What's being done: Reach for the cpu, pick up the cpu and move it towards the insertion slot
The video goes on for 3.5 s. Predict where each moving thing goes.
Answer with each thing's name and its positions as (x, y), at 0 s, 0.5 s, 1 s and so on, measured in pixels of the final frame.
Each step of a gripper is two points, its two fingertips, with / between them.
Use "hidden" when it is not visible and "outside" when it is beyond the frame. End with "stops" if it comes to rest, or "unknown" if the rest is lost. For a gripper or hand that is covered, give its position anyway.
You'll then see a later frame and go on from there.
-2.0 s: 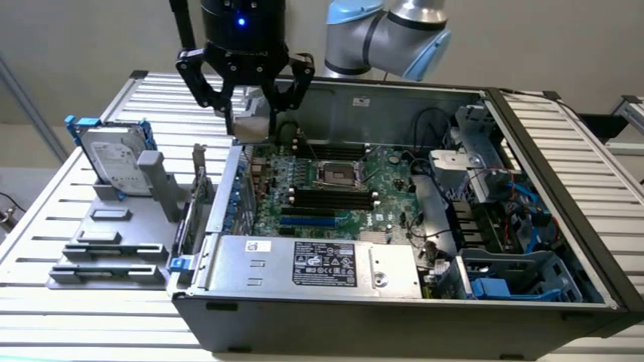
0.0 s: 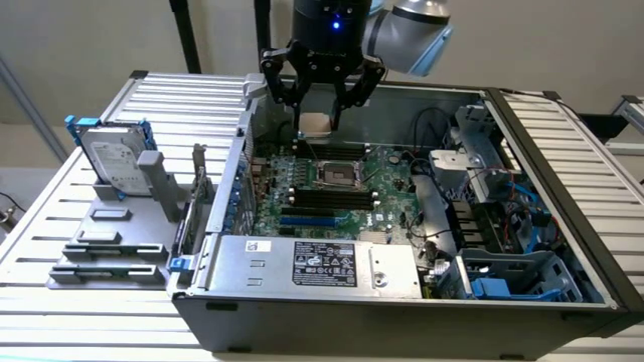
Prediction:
square silver CPU: (315, 125) (323, 121) (330, 117) (338, 113) (343, 111) (345, 110) stops
gripper: (334, 130)/(302, 129) (342, 124)/(311, 123) (348, 118)/(319, 117) (354, 115)/(325, 114) (358, 115)/(330, 114) (361, 117)/(333, 115) stops

